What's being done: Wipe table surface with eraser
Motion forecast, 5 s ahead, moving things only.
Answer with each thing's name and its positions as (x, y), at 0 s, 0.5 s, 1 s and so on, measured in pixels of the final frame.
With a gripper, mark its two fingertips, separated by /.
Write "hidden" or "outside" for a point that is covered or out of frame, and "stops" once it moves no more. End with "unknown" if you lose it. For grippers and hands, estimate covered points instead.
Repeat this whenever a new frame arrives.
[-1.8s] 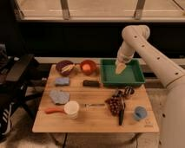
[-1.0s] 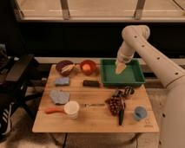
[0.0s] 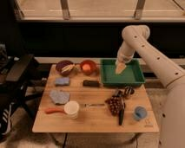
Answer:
black rectangular eraser: (91, 84) (91, 84) (91, 84) (91, 84) (91, 84) (91, 84) (91, 84) (91, 84) (91, 84) (89, 86) (85, 90)
robot's right gripper: (118, 75)/(117, 64) (116, 75)/(115, 64) (107, 73)/(104, 62) (100, 74)/(97, 63) (97, 77)/(94, 67) (97, 81)/(94, 66) (95, 82)/(92, 68) (94, 89)/(92, 76) (95, 91)/(93, 80) (93, 89)/(92, 85) (88, 91)/(87, 88)

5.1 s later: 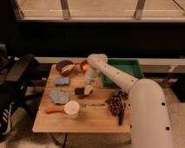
black rectangular eraser: (83, 91) (87, 94) (89, 94) (87, 93) (83, 94) (88, 92) (93, 90) (85, 93) (85, 96) (91, 93) (87, 88)
robot's right gripper: (86, 93)/(85, 90) (88, 97)/(87, 94) (92, 97)/(91, 94) (89, 92)/(88, 90) (84, 97)/(84, 94) (92, 98)/(92, 96) (95, 90)/(94, 88) (85, 91)/(84, 88) (85, 98)/(84, 95) (94, 94)/(94, 91) (89, 87)/(88, 84)

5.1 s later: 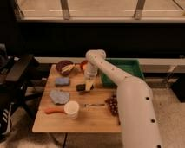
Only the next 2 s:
black rectangular eraser: (85, 88) (78, 91) (81, 89) (83, 88) (85, 87)
robot's right gripper: (87, 87)/(86, 84) (80, 90)/(79, 87) (91, 93)/(90, 90) (95, 88)/(94, 85) (84, 88)/(83, 85)

